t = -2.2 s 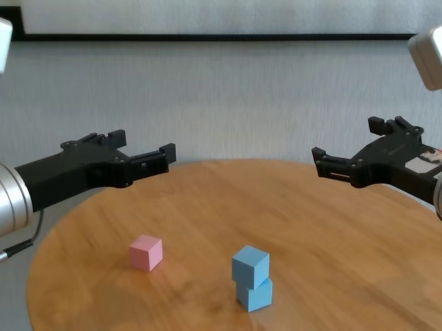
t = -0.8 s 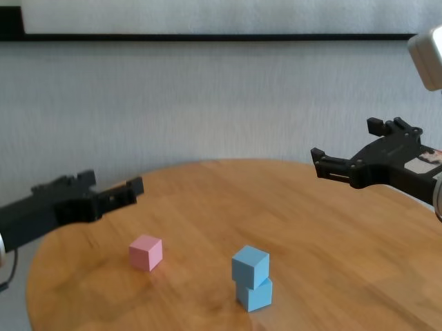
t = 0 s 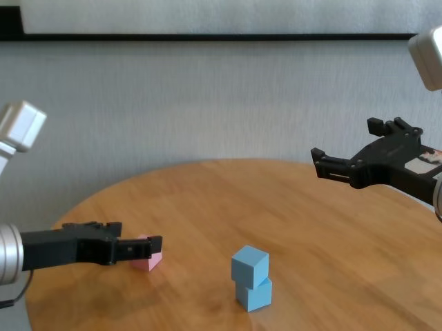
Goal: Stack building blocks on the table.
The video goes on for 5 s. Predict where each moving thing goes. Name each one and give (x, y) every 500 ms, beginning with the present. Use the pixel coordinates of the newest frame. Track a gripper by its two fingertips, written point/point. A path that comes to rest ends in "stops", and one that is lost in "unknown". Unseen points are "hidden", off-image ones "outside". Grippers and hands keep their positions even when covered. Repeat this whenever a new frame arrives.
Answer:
robot's left gripper: (117, 226)/(154, 240) (112, 231)/(148, 249) (112, 231)/(147, 250) (117, 234)/(152, 253) (123, 237)/(157, 256) (123, 237)/(158, 256) (121, 239)/(156, 257) (121, 238)/(156, 256) (124, 233)/(158, 250) (127, 230)/(160, 247) (131, 231)/(163, 248)

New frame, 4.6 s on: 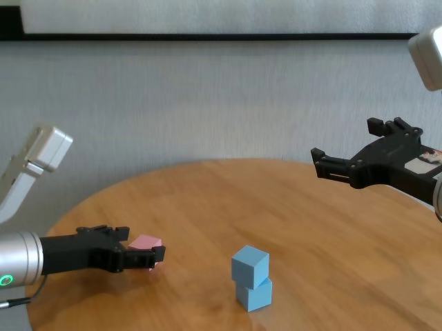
pink cube: (146, 252) (145, 252) (143, 249) (142, 247) (145, 232) (165, 207) (196, 201) (217, 200) (238, 200) (249, 220) (252, 223)
robot's left gripper: (128, 230)/(161, 247) (131, 232)/(163, 248) (134, 233)/(160, 246) (138, 234)/(155, 242) (144, 217)/(158, 224) (170, 199)/(184, 207) (201, 188)/(213, 197) (225, 189)/(236, 198) (244, 191)/(256, 199) (256, 205)/(268, 214) (257, 212)/(268, 222)

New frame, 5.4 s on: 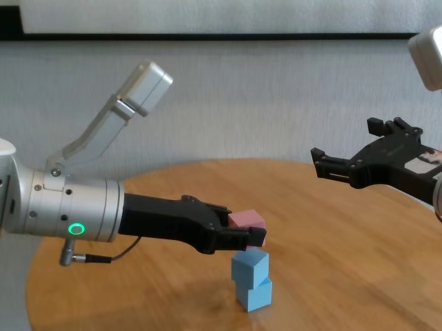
pink cube: (247, 230) (249, 234) (249, 236) (252, 235) (255, 236) (254, 239) (253, 242) stops
robot's left gripper: (254, 216)/(265, 226) (253, 221)/(264, 232) (254, 223)/(265, 234) (257, 222)/(268, 234) (260, 223)/(271, 234) (260, 227)/(271, 238) (258, 229)/(269, 240) (258, 231)/(269, 242) (256, 228)/(272, 245) (255, 207)/(280, 232) (241, 167)/(273, 190)

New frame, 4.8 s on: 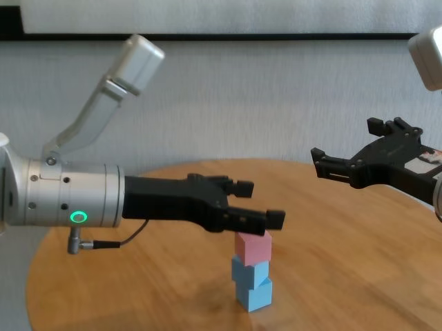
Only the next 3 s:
robot's left gripper: (251, 184)/(280, 208) (217, 148)/(253, 167) (178, 130)/(220, 147) (152, 114)/(197, 133) (132, 108)/(180, 126) (119, 105)/(168, 123) (117, 98)/(167, 116)
robot's right gripper: (310, 153)/(361, 126) (304, 147)/(355, 121) (294, 132)/(346, 110) (294, 126)/(347, 108) (292, 119)/(348, 101) (294, 116)/(351, 98) (296, 120)/(353, 100)

